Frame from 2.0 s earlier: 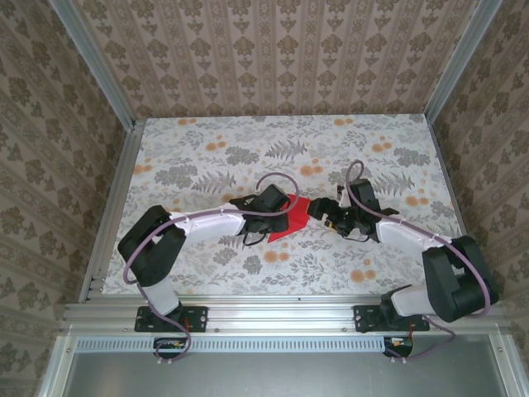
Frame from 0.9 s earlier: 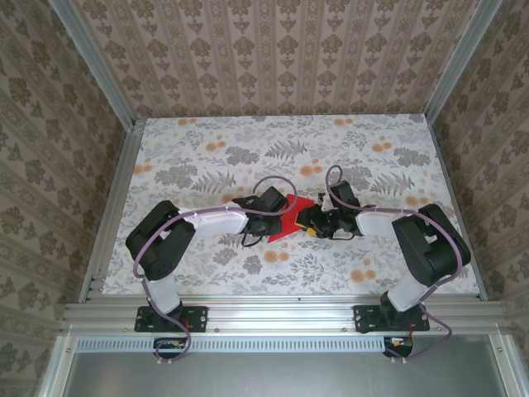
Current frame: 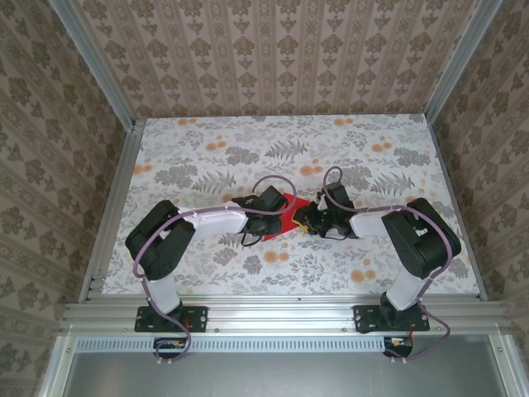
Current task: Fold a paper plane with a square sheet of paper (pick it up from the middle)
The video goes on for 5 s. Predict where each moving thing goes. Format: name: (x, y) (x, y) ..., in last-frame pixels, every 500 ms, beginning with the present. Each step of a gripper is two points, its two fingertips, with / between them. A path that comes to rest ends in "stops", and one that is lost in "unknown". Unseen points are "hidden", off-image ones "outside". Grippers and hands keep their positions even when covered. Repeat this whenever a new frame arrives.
red folded paper: (289, 214) (291, 218) (296, 223) (298, 222) (300, 221) (300, 221) stops
robot's left gripper: (266, 226)/(273, 226) (260, 226)/(273, 225) (279, 229)/(290, 230) (286, 231)/(297, 235) (281, 232)/(295, 239) (281, 233)/(291, 238) (285, 235)/(291, 238) (288, 234)/(292, 235) (290, 233)/(293, 234) (289, 233)/(295, 235) (283, 225)/(294, 227)
robot's right gripper: (292, 219)/(296, 224) (298, 226)/(298, 226) (305, 231)/(305, 231) (302, 225)/(302, 225) (303, 223)/(303, 224) (302, 222)/(303, 223) (310, 207)/(317, 216) (308, 210)/(315, 216) (301, 216)/(306, 219) stops

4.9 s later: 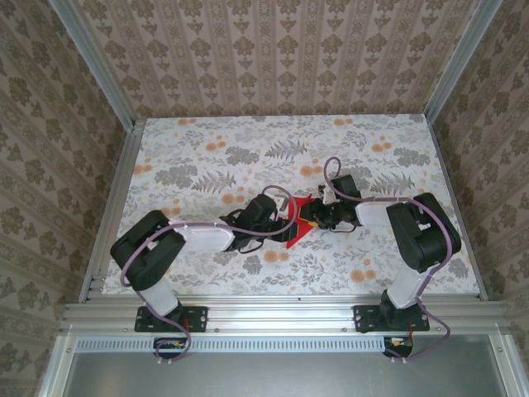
robot's left gripper: (284, 227)/(295, 229) (278, 225)/(290, 225) (285, 227)/(294, 226) (293, 225)/(299, 225) (297, 226)/(302, 225) (286, 223)/(294, 223) (273, 225)/(281, 224) (274, 224)/(280, 223) (279, 223)/(284, 222) (285, 225)/(288, 225) (289, 228)/(292, 227)

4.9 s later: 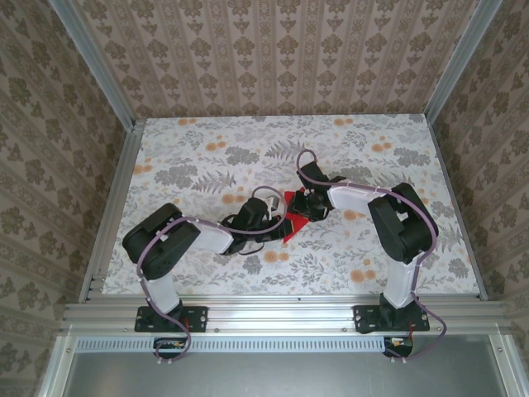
robot's left gripper: (289, 227)/(292, 227) (287, 229)/(289, 228) (287, 230)/(290, 229) (287, 230)/(289, 229) (287, 231)/(287, 231) (286, 231)/(287, 231) (286, 231)/(287, 231) (286, 231)/(287, 231) (286, 231)/(287, 231) (286, 231)/(286, 231) (276, 219)/(277, 219)
robot's right gripper: (293, 214)/(304, 218) (293, 214)/(304, 218) (293, 214)/(304, 218) (293, 214)/(304, 218) (293, 214)/(304, 218) (292, 213)/(304, 217) (299, 203)/(311, 207) (295, 213)/(305, 215) stops

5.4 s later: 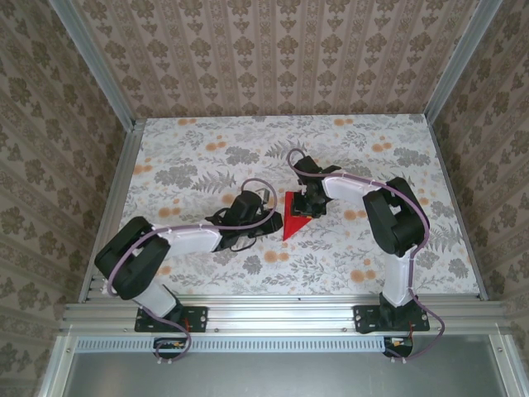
robot's left gripper: (280, 221)/(282, 220) (290, 225)/(292, 225) (289, 230)/(290, 229) (287, 232)/(289, 232) (287, 233)/(289, 233) (287, 235)/(288, 235) (285, 239)/(286, 239) (281, 238)/(282, 238) (286, 226)/(287, 226) stops

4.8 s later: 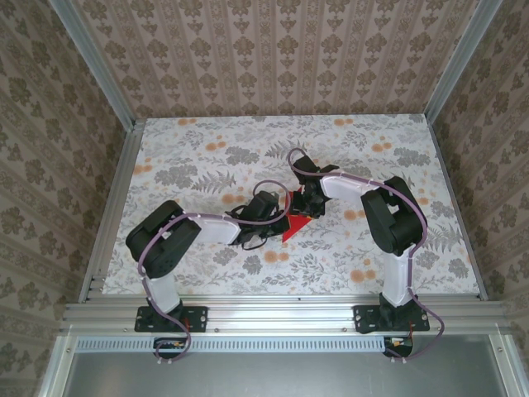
robot's right gripper: (296, 216)/(307, 218) (295, 214)/(306, 216) (300, 212)/(303, 213) (293, 221)/(293, 221) (294, 216)/(295, 217) (293, 209)/(294, 209) (295, 210)/(295, 210) (294, 218)/(294, 218) (294, 217)/(294, 218) (300, 212)/(300, 212) (312, 193)/(312, 194)

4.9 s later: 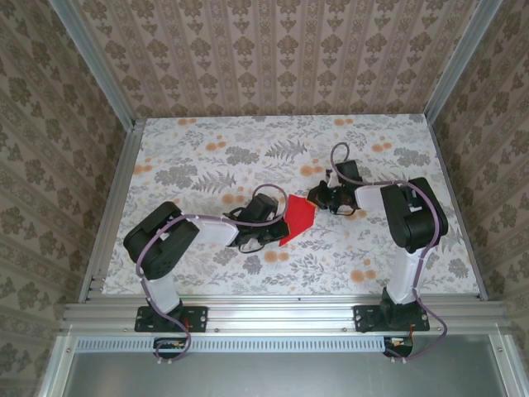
red folded paper: (298, 216) (299, 216) (297, 218) (295, 218) (295, 217) (294, 216) (295, 216) (295, 216) (295, 215) (300, 206) (309, 193)
robot's left gripper: (286, 233)/(286, 233) (286, 233)/(286, 233) (286, 234)/(286, 234) (283, 237)/(283, 237) (282, 244)/(283, 243) (278, 252)/(278, 252) (263, 236)/(278, 234) (265, 224)/(280, 221) (267, 225)/(278, 222) (251, 220)/(269, 215) (199, 208)/(227, 198)
robot's right gripper: (307, 199)/(308, 199) (308, 189)/(309, 190) (291, 216)/(293, 216) (291, 219)/(292, 220) (290, 219)/(291, 220) (289, 217)/(291, 218) (297, 195)/(306, 201) (297, 208)/(305, 213) (290, 209)/(296, 213) (294, 210)/(294, 210) (308, 190)/(308, 189)

